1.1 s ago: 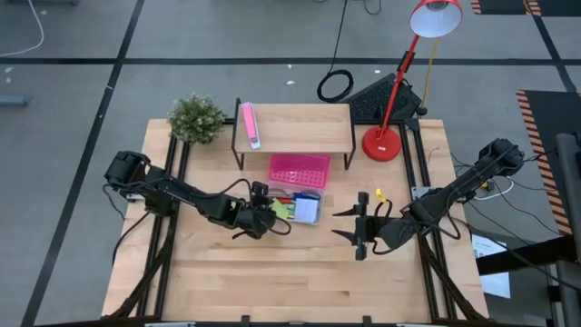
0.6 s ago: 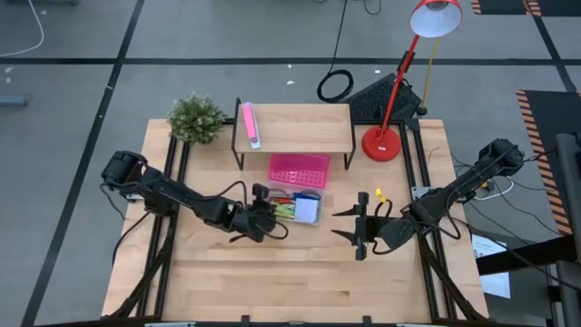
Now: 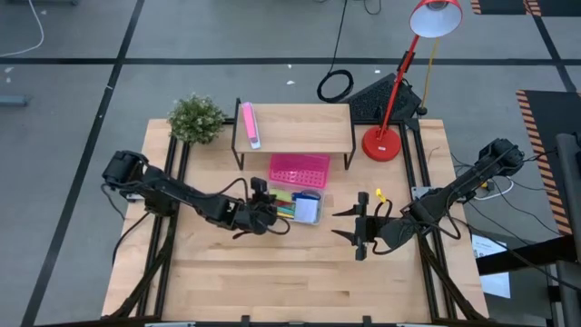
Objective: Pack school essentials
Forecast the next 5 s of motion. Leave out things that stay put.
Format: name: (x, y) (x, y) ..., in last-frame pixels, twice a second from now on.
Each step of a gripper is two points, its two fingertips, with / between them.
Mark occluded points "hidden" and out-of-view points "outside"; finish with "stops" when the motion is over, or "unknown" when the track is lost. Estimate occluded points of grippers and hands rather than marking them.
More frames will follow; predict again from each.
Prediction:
robot's left gripper: (276, 196)/(276, 197) (276, 202)/(275, 210) (278, 199)/(278, 214) (268, 188)/(269, 194) (248, 187)/(248, 188) (240, 196)/(240, 197) (240, 200)/(240, 200) (238, 205)/(238, 206) (236, 204)/(236, 204) (236, 204)/(236, 205) (226, 201)/(226, 201)
robot's right gripper: (332, 229)/(333, 216) (332, 229)/(333, 216) (332, 230)/(333, 216) (339, 222)/(339, 213) (355, 202)/(355, 202) (356, 203)/(356, 203) (356, 200)/(356, 200) (360, 198)/(360, 198) (367, 199)/(367, 199) stops

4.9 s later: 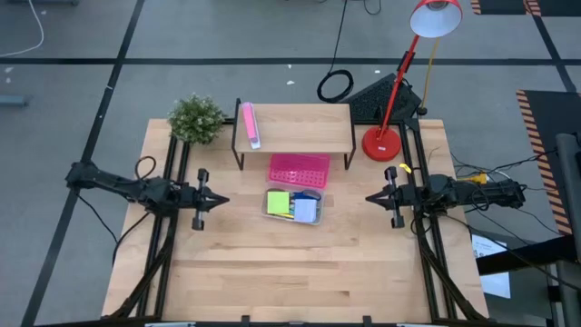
robot's left gripper: (230, 201)/(230, 202) (226, 199)/(226, 199) (228, 196)/(228, 196) (228, 189)/(228, 190) stops

